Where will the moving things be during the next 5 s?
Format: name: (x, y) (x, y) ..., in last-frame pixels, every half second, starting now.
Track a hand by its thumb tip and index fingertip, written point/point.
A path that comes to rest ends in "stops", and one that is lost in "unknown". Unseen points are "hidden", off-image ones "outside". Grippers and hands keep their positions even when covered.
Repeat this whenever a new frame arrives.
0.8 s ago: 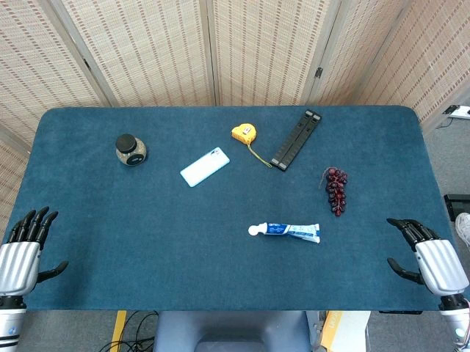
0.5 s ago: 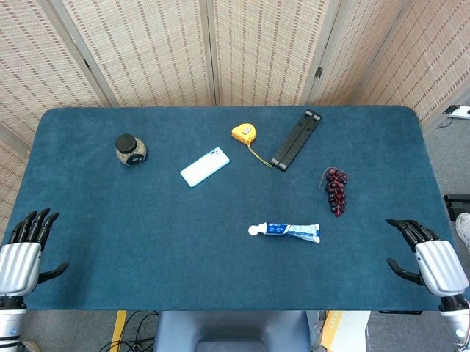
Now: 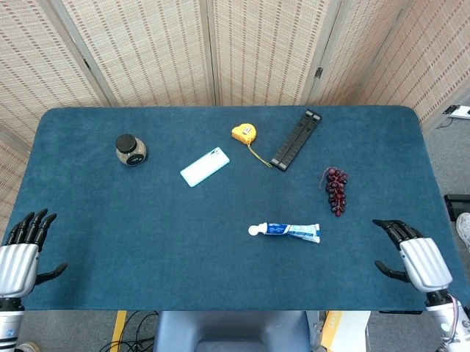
blue and white toothpaste tube: (286, 231) (286, 231) (286, 231) (286, 231) (286, 231) (283, 230) (258, 230) (222, 230) (213, 228) (209, 229) (211, 233)
left robot hand: (67, 264)/(57, 214) (63, 265)/(52, 215) (60, 266)/(48, 217) (57, 267)/(44, 218) (56, 268)/(43, 219) (57, 265)/(43, 216) (80, 241)/(70, 191) (129, 230)/(130, 179) (161, 233)/(167, 184) (178, 233)/(187, 184) (181, 230)/(190, 181)
right robot hand: (376, 263)/(372, 221) (337, 253)/(327, 214) (301, 244)/(288, 211) (288, 239)/(280, 216) (286, 237)/(279, 220) (283, 236)/(277, 221) (259, 235)/(255, 222) (226, 236)/(222, 222) (217, 235)/(213, 220) (213, 237)/(209, 221) (213, 240)/(210, 224)

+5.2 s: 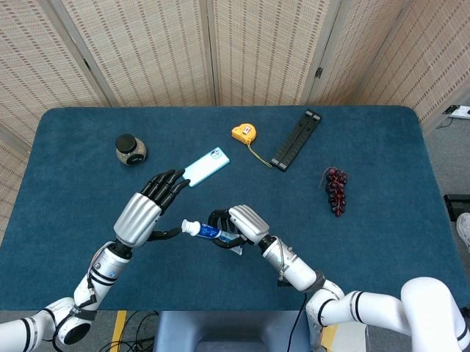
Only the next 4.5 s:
blue and white toothpaste tube: (212, 234) (216, 229) (203, 232) (192, 236) (191, 236) (191, 236) (204, 236) (234, 231) (256, 231) (259, 231)
left robot hand: (181, 230)/(190, 180) (168, 226)/(176, 174) (171, 228)/(183, 175) (188, 232)/(198, 178) (196, 239)/(206, 185) (201, 243)/(211, 191) (196, 241)/(205, 190) (179, 232)/(186, 183) (162, 225)/(164, 179) (140, 221)/(129, 174)
right robot hand: (214, 241)/(210, 224) (218, 236)/(215, 221) (204, 238)/(200, 223) (190, 243)/(186, 226) (191, 243)/(185, 226) (192, 245)/(184, 227) (204, 243)/(196, 225) (231, 235)/(226, 222) (256, 234)/(245, 219) (278, 219)/(261, 184)

